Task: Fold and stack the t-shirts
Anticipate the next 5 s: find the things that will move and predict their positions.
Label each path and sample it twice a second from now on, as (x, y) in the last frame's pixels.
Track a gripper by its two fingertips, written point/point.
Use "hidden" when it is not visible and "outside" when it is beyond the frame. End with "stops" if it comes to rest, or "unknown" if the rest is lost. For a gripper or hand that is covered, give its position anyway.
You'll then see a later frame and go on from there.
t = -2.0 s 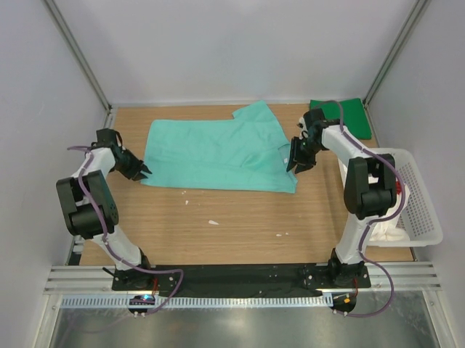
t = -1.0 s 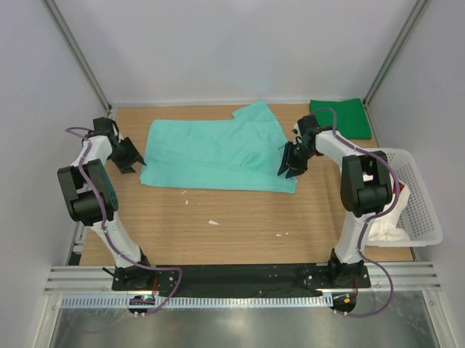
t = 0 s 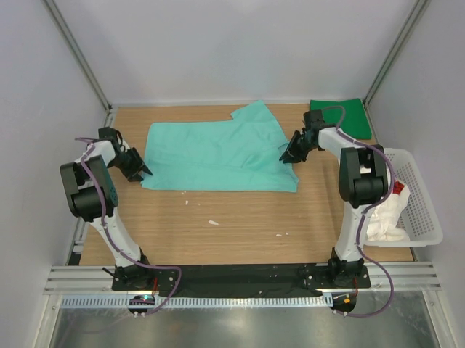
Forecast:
robot's left gripper: (146, 179)/(152, 174) (148, 184)/(153, 179) (147, 188)/(151, 184) (147, 190)/(149, 188) (148, 189)/(148, 189) (144, 199)/(144, 199) (141, 200)/(143, 198) (140, 171)/(144, 166) (149, 165)/(151, 162) (151, 167)/(153, 165) (145, 167)/(149, 163)
robot's right gripper: (280, 159)/(283, 161) (231, 129)/(235, 131) (171, 143)/(172, 144) (163, 154)/(163, 154) (167, 160)/(167, 160) (167, 160)/(167, 160) (167, 160)/(167, 160) (183, 142)/(188, 143) (208, 151)/(208, 151) (212, 160)/(212, 160) (217, 162)/(217, 162)

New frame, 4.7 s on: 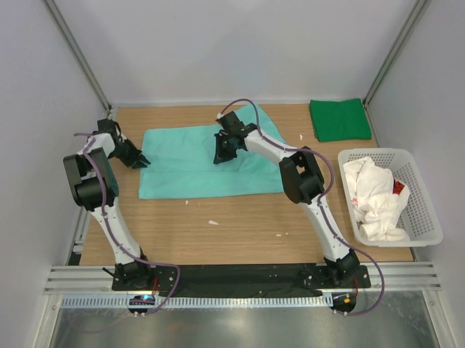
robot's left gripper: (148, 165)/(150, 163) (143, 163)/(148, 157) (146, 178)/(153, 171) (140, 185)/(147, 177) (141, 189)/(148, 182) (141, 191)/(148, 184) (146, 191)/(146, 191) (141, 195)/(147, 189) (155, 187)/(158, 183) (160, 198)/(162, 196) (160, 200)/(161, 199)
robot's right gripper: (215, 162)/(215, 162) (216, 155)/(218, 155) (239, 144)/(247, 144) (225, 148)/(233, 149) (229, 156)/(237, 157) (228, 155)/(236, 156) (229, 157)/(237, 158) (256, 156)/(265, 157) (272, 155)/(279, 156) (270, 154)/(275, 155) (271, 152)/(271, 152)

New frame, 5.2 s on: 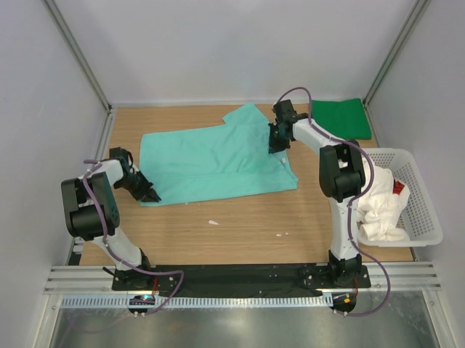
teal t-shirt: (219, 159) (219, 158) (218, 157) (218, 157) (218, 157) (216, 156) (219, 161) (224, 169) (226, 172) stops
robot's left gripper: (160, 201)/(161, 200) (160, 201)/(161, 200) (160, 201)/(161, 200) (158, 197)/(160, 194) (154, 197)/(155, 196) (157, 201)/(157, 201) (163, 207)/(163, 207) (150, 207)/(155, 200) (140, 152)/(147, 146) (146, 147)/(151, 141) (151, 143)/(156, 139)
robot's right gripper: (270, 151)/(270, 151) (266, 137)/(266, 137) (268, 146)/(268, 146) (269, 149)/(274, 150) (282, 167)/(282, 167) (289, 176)/(289, 176) (290, 165)/(290, 165) (298, 192)/(304, 193) (270, 119)/(282, 123) (261, 116)/(271, 118) (264, 118)/(271, 119)

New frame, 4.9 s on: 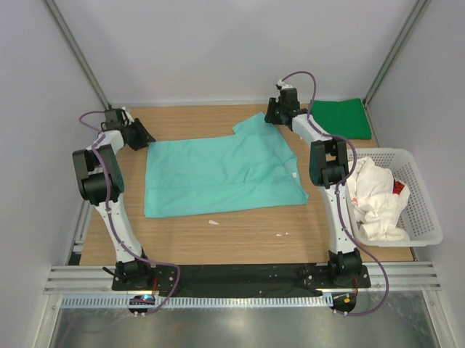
teal t-shirt: (226, 172) (226, 172) (226, 172) (226, 171) (226, 170) (226, 173) (225, 179) (225, 183) stops
robot's left gripper: (150, 144)/(155, 140) (153, 142)/(157, 140) (157, 141)/(157, 141) (156, 139)/(156, 139) (153, 135)/(153, 135) (151, 142)/(151, 142) (149, 154)/(149, 154) (152, 175)/(152, 175) (151, 174)/(151, 174) (150, 175)/(150, 175) (151, 178)/(151, 178)
robot's right gripper: (264, 118)/(271, 119) (265, 120)/(270, 120) (266, 121)/(266, 121) (269, 121)/(269, 121) (273, 110)/(273, 110) (279, 122)/(279, 122) (286, 143)/(286, 143) (289, 161)/(289, 161) (289, 161)/(289, 161) (290, 169)/(290, 169) (289, 173)/(289, 173)

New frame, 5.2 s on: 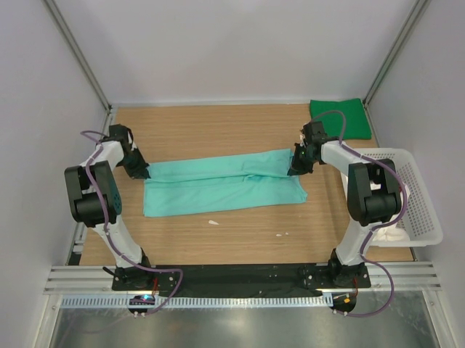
robot's left gripper: (151, 177)/(151, 177) (149, 174)/(149, 174) (140, 169)/(145, 165) (171, 172)/(171, 171) (171, 177)/(171, 177) (171, 177)/(171, 177) (171, 177)/(172, 177) (191, 172)/(192, 171) (192, 173)/(193, 172) (192, 174)/(193, 173) (203, 171)/(204, 170)
robot's right gripper: (290, 173)/(290, 173) (289, 174)/(289, 174) (286, 165)/(294, 167) (224, 160)/(227, 161) (231, 174)/(232, 174) (234, 177)/(235, 177) (236, 178)/(242, 179) (240, 148)/(250, 148) (244, 164)/(252, 165) (245, 172)/(252, 173) (257, 167)/(266, 170)

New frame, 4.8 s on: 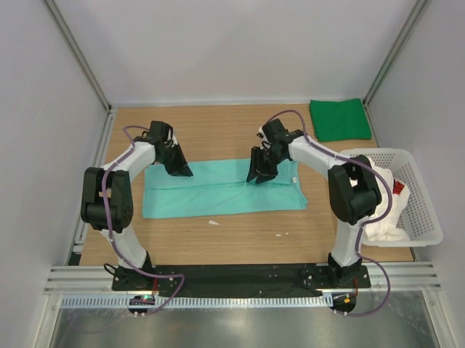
robot's left gripper: (193, 174)/(193, 174) (235, 161)/(236, 161) (242, 158)/(245, 156) (244, 167)/(247, 165) (246, 169)/(248, 168) (249, 180)/(251, 180) (251, 188)/(253, 187) (252, 192)/(254, 192) (248, 198)/(250, 197) (224, 162)/(228, 161) (202, 173)/(207, 171)
robot's right gripper: (248, 180)/(256, 182) (276, 160)/(286, 163) (276, 158)/(286, 160) (276, 164)/(284, 166) (278, 167)/(282, 168) (281, 185)/(284, 186) (279, 171)/(285, 174) (278, 196)/(280, 197) (279, 188)/(285, 191) (275, 168)/(293, 184) (256, 174)/(273, 189)

